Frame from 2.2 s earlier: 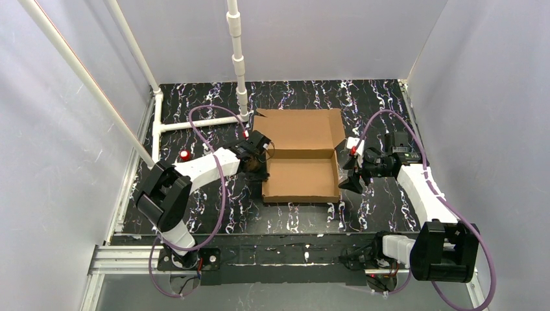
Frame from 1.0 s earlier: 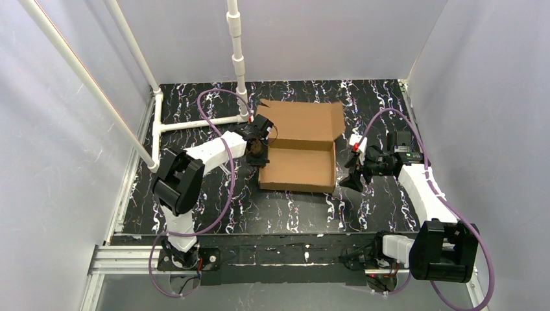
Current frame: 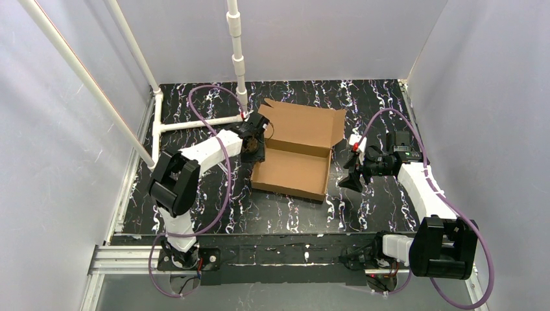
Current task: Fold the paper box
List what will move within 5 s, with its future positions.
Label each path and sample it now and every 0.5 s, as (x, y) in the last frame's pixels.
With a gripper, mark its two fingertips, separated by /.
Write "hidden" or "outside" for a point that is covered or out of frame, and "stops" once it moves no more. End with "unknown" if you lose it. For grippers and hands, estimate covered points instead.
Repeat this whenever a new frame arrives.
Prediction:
robot's left gripper: (251, 161)/(259, 161) (257, 160)/(258, 160) (253, 169)/(263, 169) (237, 166)/(261, 161) (224, 182)/(247, 174) (216, 186)/(238, 175) (214, 187)/(237, 177) (205, 180)/(231, 174) (187, 168)/(212, 160) (178, 161)/(202, 152) (177, 158)/(201, 149)
robot's right gripper: (339, 183)/(344, 167) (339, 184)/(343, 168) (338, 184)/(344, 168) (339, 171)/(348, 155) (329, 164)/(345, 156) (330, 153)/(340, 151) (334, 147)/(334, 147) (349, 145)/(352, 144) (340, 160)/(354, 149) (337, 165)/(349, 153) (339, 166)/(351, 154)

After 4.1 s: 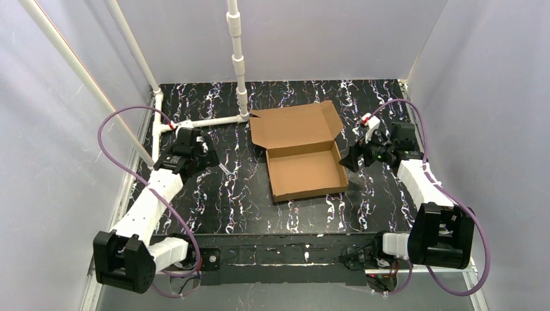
small red and black stamp: hidden hidden hidden hidden hidden (187, 160) (188, 160) (189, 160) (224, 169) (265, 171) (298, 169)
robot's left gripper: (187, 168)/(212, 160) (178, 161)/(202, 152) (178, 158)/(202, 150) (182, 161)/(205, 155) (177, 160)/(198, 153) (180, 161)/(192, 156) (179, 158)/(191, 153) (183, 157)/(191, 154) (218, 170)/(223, 167) (269, 169)/(274, 167) (300, 164)/(306, 162)

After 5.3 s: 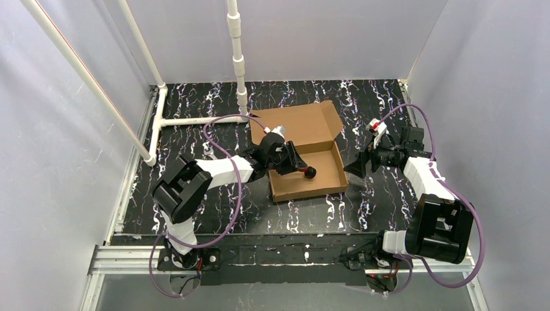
small red and black stamp: (307, 172) (304, 172) (301, 173) (298, 173) (297, 174) (297, 174) (297, 174) (297, 174) (306, 177) (305, 191) (299, 210)
robot's left gripper: (300, 168)/(306, 166) (281, 168)/(297, 164) (253, 168)/(276, 167) (242, 178)/(263, 176) (242, 170)/(258, 161) (242, 165)/(257, 154) (240, 151)/(254, 139) (241, 150)/(256, 136) (240, 161)/(255, 148) (247, 151)/(260, 140) (252, 146)/(264, 138)
robot's right gripper: (344, 167)/(355, 155) (345, 167)/(356, 155) (349, 165)/(362, 151) (350, 145)/(361, 132) (337, 128)/(349, 118) (329, 120)/(342, 111) (327, 109)/(341, 103) (327, 116)/(335, 116) (341, 124)/(341, 124) (345, 120)/(345, 120) (345, 120)/(345, 120)

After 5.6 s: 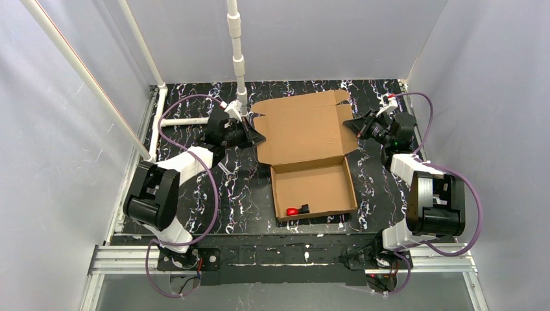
brown cardboard box: (308, 155) (306, 154) (308, 159) (307, 159) (301, 159) (292, 158) (286, 160) (284, 162) (283, 163) (286, 165) (287, 166)
small red and black stamp: (297, 210) (297, 210) (303, 218) (302, 218) (289, 215) (272, 210) (261, 208) (256, 209) stops
robot's left gripper: (264, 138)/(265, 138) (263, 137)/(263, 137) (254, 132)/(260, 129) (257, 133)/(257, 133) (253, 126)/(253, 126) (249, 121)/(249, 122) (248, 122)/(248, 122) (247, 122)/(248, 123) (248, 125)/(249, 125) stops
robot's right gripper: (345, 121)/(345, 121) (343, 121)/(343, 121) (341, 122)/(341, 122) (341, 122)/(341, 122) (333, 127)/(341, 120) (354, 117)/(358, 114) (327, 139)/(332, 129) (325, 146)/(329, 132) (329, 146)/(334, 129) (351, 151)/(356, 130) (335, 142)/(338, 119)

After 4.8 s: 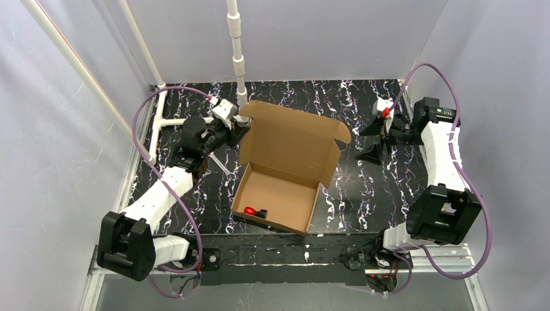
brown cardboard box: (286, 165) (288, 167) (291, 169) (292, 167) (295, 165) (300, 164) (303, 164) (303, 168) (304, 171) stops
small red and black stamp: (255, 212) (256, 213) (257, 212) (258, 209) (263, 205) (274, 198) (279, 197) (282, 201) (285, 205) stops
robot's left gripper: (250, 126)/(250, 127) (254, 127)/(254, 128) (259, 126)/(259, 126) (258, 124)/(259, 124) (247, 127)/(261, 133) (231, 137)/(237, 137) (252, 140)/(254, 140) (266, 149)/(269, 149) (264, 156)/(267, 156) stops
robot's right gripper: (354, 156)/(359, 135) (320, 140)/(324, 118) (303, 131)/(311, 114) (306, 123)/(306, 123) (309, 119)/(309, 119) (310, 120)/(310, 120) (310, 121)/(310, 121) (309, 120)/(309, 120) (310, 131)/(310, 131) (311, 135)/(311, 134) (315, 148)/(317, 130)

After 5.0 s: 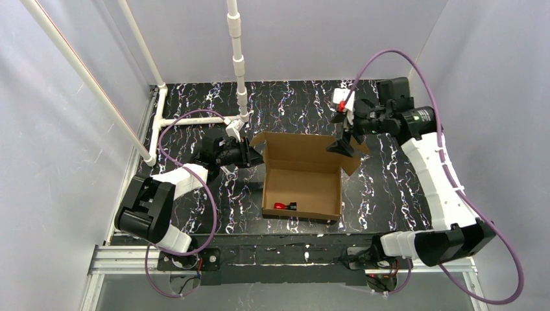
small red and black stamp: (285, 206) (285, 206) (285, 206) (285, 206) (282, 205) (280, 201) (280, 198) stops
robot's left gripper: (264, 160)/(267, 160) (264, 160)/(267, 160) (264, 160)/(267, 160) (264, 160)/(267, 160) (265, 161)/(268, 161) (266, 161)/(269, 161) (264, 165)/(267, 166) (262, 168)/(265, 168) (262, 168)/(264, 168) (259, 171)/(262, 171) (254, 168)/(257, 168)
robot's right gripper: (326, 148)/(331, 122) (354, 143)/(366, 120) (380, 145)/(384, 144) (359, 160)/(361, 160) (340, 165)/(341, 165) (340, 168)/(341, 167) stops

